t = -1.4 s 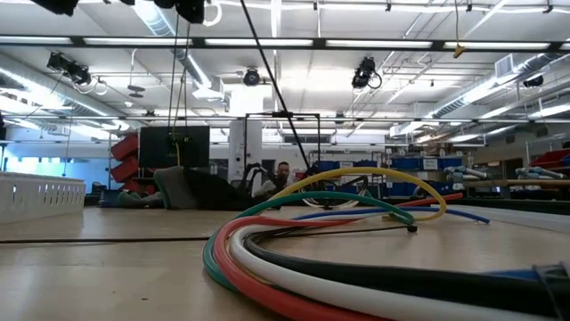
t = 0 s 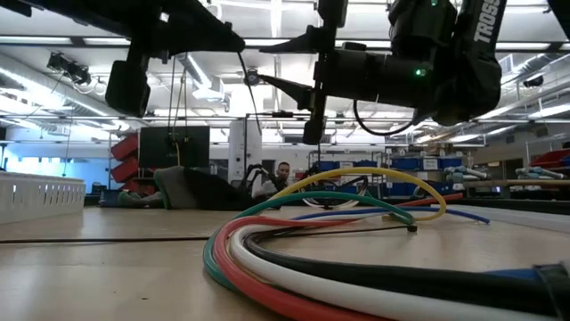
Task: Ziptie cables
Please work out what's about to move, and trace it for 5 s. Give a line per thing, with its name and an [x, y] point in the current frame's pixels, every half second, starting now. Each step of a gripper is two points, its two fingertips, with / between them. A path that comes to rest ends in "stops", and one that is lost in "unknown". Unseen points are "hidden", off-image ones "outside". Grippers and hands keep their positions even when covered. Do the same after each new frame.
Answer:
robot's left gripper: [244, 43]/[244, 43] [248, 14]/[248, 14] [247, 15]/[247, 15] [246, 41]/[246, 41] [246, 50]/[246, 50] [246, 50]/[246, 50] [244, 48]/[244, 48] [240, 45]/[240, 45] [240, 45]/[240, 45] [241, 40]/[241, 40] [241, 40]/[241, 40]
robot's right gripper: [260, 55]/[258, 77] [265, 75]/[264, 96] [264, 91]/[264, 109] [265, 94]/[265, 111] [263, 104]/[264, 121] [262, 117]/[265, 133] [252, 114]/[254, 129] [254, 115]/[257, 130] [254, 115]/[257, 130] [253, 112]/[255, 127] [254, 117]/[256, 124]

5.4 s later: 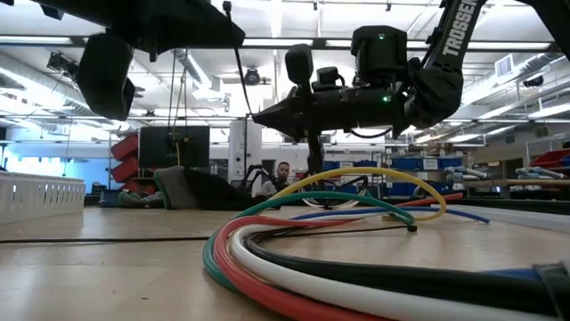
black zip tie: [243, 80] [238, 78] [235, 37] [252, 50] [263, 49] [272, 52] [278, 54] [279, 56] [281, 56] [281, 56] [286, 46]
robot's left gripper: [242, 37]/[242, 37] [232, 47]/[232, 47] outside outside outside outside outside outside outside outside outside
robot's right gripper: [253, 119]/[253, 119] [241, 78]/[241, 78] [250, 50]/[250, 50] [259, 64]/[259, 64] [288, 61]/[288, 61] [288, 57]/[288, 56] [289, 55]/[289, 55] [288, 59]/[288, 59] [288, 58]/[288, 58] [288, 58]/[288, 58] [298, 55]/[300, 52]

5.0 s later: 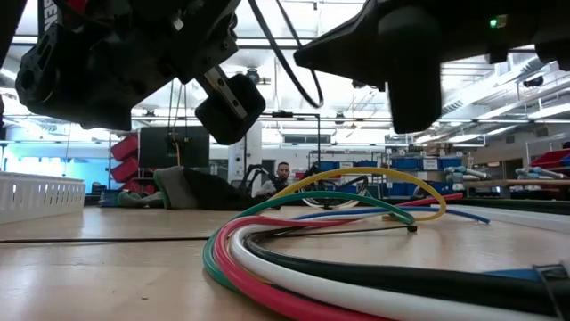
black zip tie: [286, 46] [314, 87] [330, 118] [329, 133] [326, 145] [311, 137] [291, 91] [271, 48] [270, 57] [269, 66] [270, 77]
robot's left gripper: outside outside [300, 25]/[300, 25] [286, 25]/[286, 25] [286, 66]/[286, 66] [287, 68]/[287, 68] [286, 71]/[286, 71] [285, 76]/[285, 76] [285, 80]/[285, 80] [288, 82]/[288, 82] [291, 88]/[291, 88]
robot's right gripper: [298, 55]/[300, 52] [309, 6]/[318, 2] outside [279, 91]/[279, 61] [284, 96]/[278, 67] [263, 82]/[259, 57] [253, 68]/[254, 54] [251, 79]/[252, 73] [252, 90]/[254, 85] [254, 98]/[256, 93] [255, 108]/[257, 104]

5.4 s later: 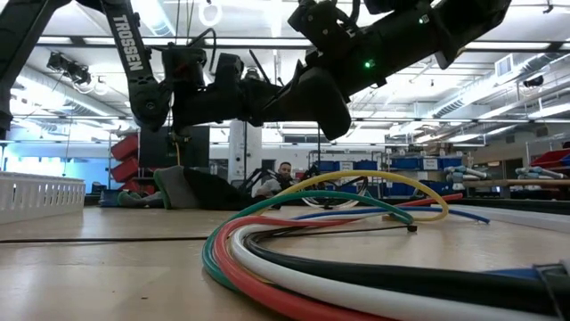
black zip tie: [273, 90] [276, 98] [285, 108] [286, 106] [285, 95] [287, 99] [289, 101] [291, 102] stops
robot's left gripper: [293, 92]/[293, 92] [296, 97]/[296, 97] [305, 93]/[305, 93] [289, 92]/[289, 92] [284, 84]/[284, 84] [284, 81]/[284, 81] [285, 79]/[285, 79] [290, 81]/[290, 81] [292, 75]/[292, 75] stops
robot's right gripper: [258, 117]/[260, 113] [258, 131]/[258, 131] [257, 137]/[257, 137] [268, 126]/[268, 126] [266, 118]/[266, 118] [274, 123]/[274, 123] [273, 122]/[273, 122] [272, 120]/[272, 120] [271, 119]/[271, 119] [273, 117]/[273, 117] [273, 113]/[273, 113]

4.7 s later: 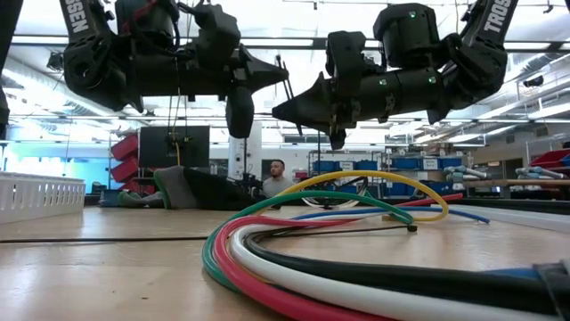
black zip tie: [290, 95] [294, 100] [294, 95] [294, 95] [294, 95] [292, 98] [292, 97] [292, 97] [292, 99] [292, 102] [291, 106]
robot's left gripper: [287, 73]/[287, 73] [295, 78]/[295, 78] [295, 73]/[295, 73] [295, 74]/[295, 74] [294, 73]/[294, 73] [292, 77]/[292, 77] [290, 75]/[290, 75] [290, 76]/[290, 76] [291, 81]/[291, 81] [290, 83]/[290, 83] [291, 92]/[291, 92]

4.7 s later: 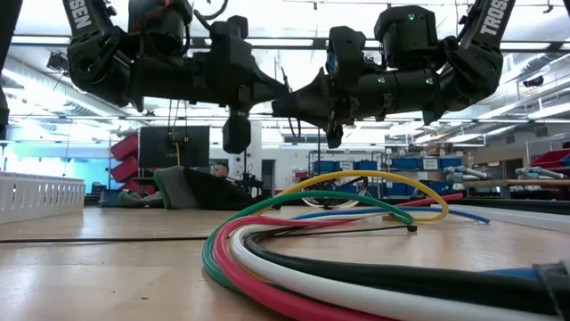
black zip tie: [291, 103] [292, 108] [292, 112] [292, 117] [292, 120] [288, 127] [281, 127] [285, 127] [289, 127] [285, 132] [277, 132]
robot's left gripper: [291, 92]/[291, 92] [292, 94]/[292, 94] [292, 103]/[292, 103] [296, 99]/[296, 99] [294, 103]/[294, 103] [289, 107]/[289, 107] [285, 100]/[285, 100] [281, 89]/[281, 89] stops
robot's right gripper: [272, 107]/[272, 107] [273, 107]/[273, 107] [272, 96]/[272, 96] [272, 95]/[272, 95] [272, 97]/[273, 105] [271, 89]/[273, 114] [273, 103]/[274, 125] [283, 108]/[284, 127] [284, 104]/[283, 120] [281, 105]/[281, 105] [278, 70]/[278, 70]

